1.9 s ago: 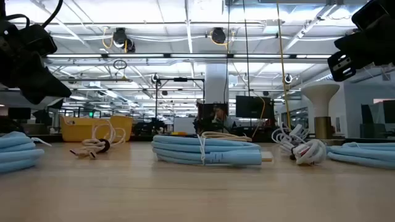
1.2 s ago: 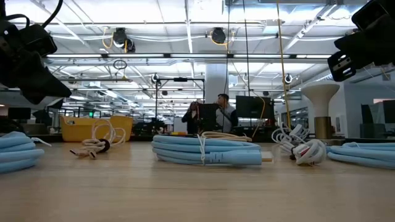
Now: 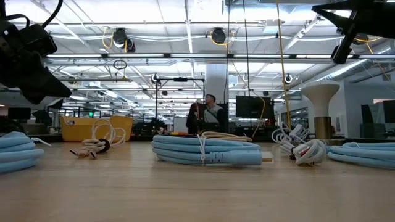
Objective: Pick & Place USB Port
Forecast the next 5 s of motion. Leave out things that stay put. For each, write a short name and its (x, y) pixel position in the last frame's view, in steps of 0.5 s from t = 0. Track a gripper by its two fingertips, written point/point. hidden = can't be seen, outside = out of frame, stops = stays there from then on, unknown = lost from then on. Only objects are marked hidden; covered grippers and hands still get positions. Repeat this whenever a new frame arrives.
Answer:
robot's left gripper: (69, 94)/(68, 93) (88, 80)/(89, 78) outside (123, 53)/(120, 49) (179, 61)/(183, 56) (202, 118)/(216, 108) (197, 122)/(212, 118) (196, 137)/(211, 132) (203, 133)/(209, 131) (205, 133)/(206, 133) (192, 141)/(206, 138)
robot's right gripper: (312, 9)/(312, 9) (304, 32)/(304, 32) (299, 44)/(299, 44) (295, 51)/(295, 52) (286, 11)/(282, 38) outside outside outside outside outside outside

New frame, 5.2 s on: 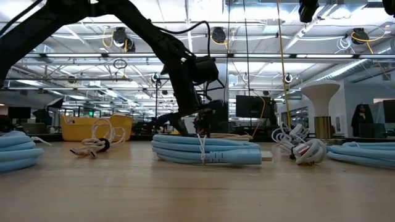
robot's left gripper: (191, 149)/(210, 144) (201, 146)/(214, 142) (207, 143)/(221, 137) (207, 143)/(226, 133) (212, 139)/(223, 133) (216, 137)/(219, 135) (222, 122)/(236, 111) (184, 10)/(190, 3) outside outside outside
robot's right gripper: outside outside outside outside outside outside outside/(276, 23) (269, 91)/(273, 97) (236, 120)/(236, 116) (246, 138)/(243, 133) (256, 158)/(253, 153)

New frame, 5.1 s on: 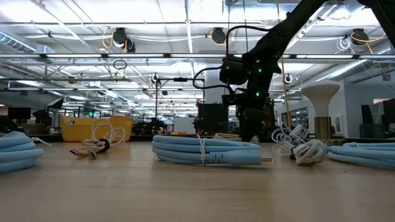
beige coiled USB cable: (236, 139) (235, 109) (226, 51) (224, 15) (228, 13) (226, 13) (225, 14) (186, 36) (138, 62) (90, 89) (85, 100)
white lamp with brass base: (321, 111) (323, 111) (327, 110) stops
robot's left gripper: outside outside (123, 12)/(132, 7) (188, 13)/(193, 0) (193, 10)/outside (214, 8)/outside (217, 2)/(218, 0) (177, 34)/(177, 33) (117, 53)/(117, 52) (97, 83)/(98, 82) (88, 90)/(88, 89)
robot's right gripper: (257, 158)/(254, 155) (252, 123)/(251, 123) (219, 13)/(218, 14) (237, 12)/(236, 13) (234, 9)/(234, 10) (229, 11)/(228, 12) (227, 10)/(226, 11) outside outside outside outside

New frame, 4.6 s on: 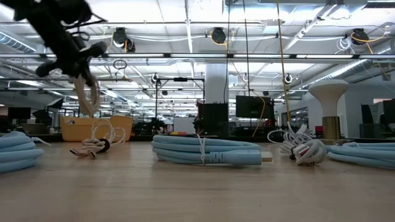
beige coiled USB cable: (87, 95) (85, 102) (82, 106) (80, 108) (80, 108) (79, 112) stops
robot's left gripper: (93, 86)/(94, 86) (87, 92)/(88, 92) (86, 101)/(87, 100) (85, 102)/(86, 102) (84, 103)/(88, 102) (80, 114)/(85, 113) (82, 113)/(89, 110) stops

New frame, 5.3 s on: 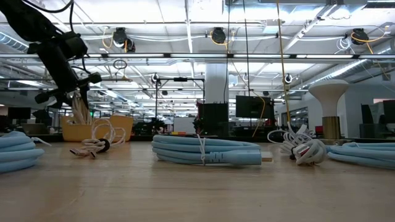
robot's left gripper: (82, 112)/(90, 109) (82, 112)/(90, 109) (80, 109)/(88, 106) (74, 106)/(76, 106) (72, 103)/(74, 103) (77, 102)/(78, 102) (79, 111)/(81, 111) (78, 112)/(80, 112) (77, 114)/(83, 113) stops

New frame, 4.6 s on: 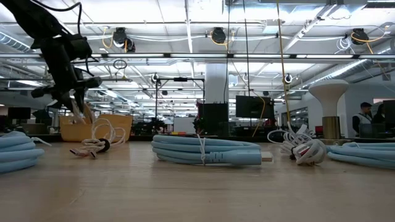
beige coiled USB cable: (82, 115) (82, 115) (81, 113) (81, 114) (81, 114) (81, 113) (81, 111) (82, 110) (86, 109) (100, 110) (101, 117)
robot's left gripper: (77, 114)/(84, 113) (77, 114)/(84, 113) (77, 111)/(84, 110) (77, 111)/(84, 109) (76, 113)/(84, 111) (79, 110)/(87, 108) (79, 103)/(87, 101) (76, 105)/(83, 104) (81, 104)/(83, 103) (99, 102)/(101, 101) (95, 110)/(101, 108)

